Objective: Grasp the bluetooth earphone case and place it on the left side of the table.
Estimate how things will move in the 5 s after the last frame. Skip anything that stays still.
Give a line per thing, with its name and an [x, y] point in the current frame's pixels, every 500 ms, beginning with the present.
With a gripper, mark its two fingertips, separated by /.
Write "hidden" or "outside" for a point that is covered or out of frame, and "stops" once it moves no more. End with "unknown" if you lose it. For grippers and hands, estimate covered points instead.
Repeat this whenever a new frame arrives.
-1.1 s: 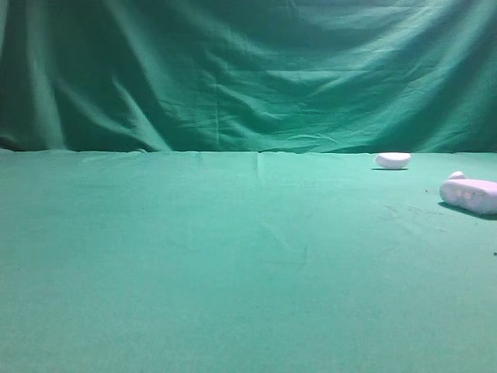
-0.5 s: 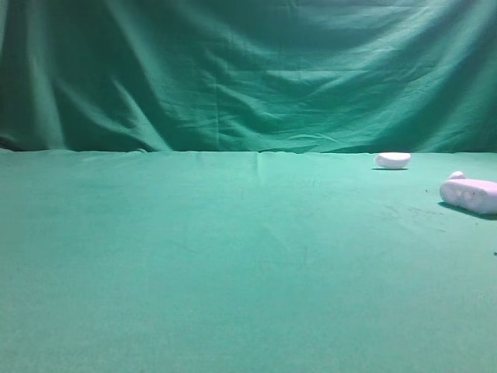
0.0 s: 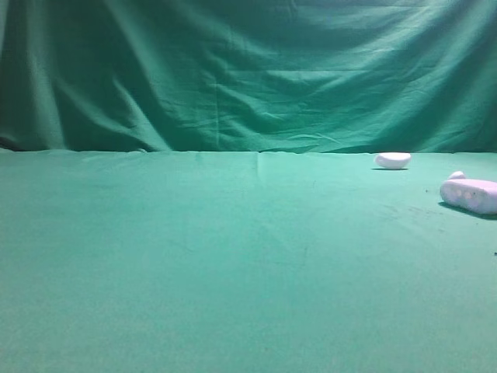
white earphone case: [472, 197] [472, 197] [472, 197] [472, 197] [472, 197] [463, 183] [359, 128] [148, 101] [38, 183] [30, 190] [30, 190]
black robot gripper: outside outside outside outside [446, 194]/[495, 186] [431, 194]/[485, 183] [333, 133]/[379, 128] [125, 100]/[177, 100] [9, 177]/[85, 178] [31, 98]/[57, 100] outside

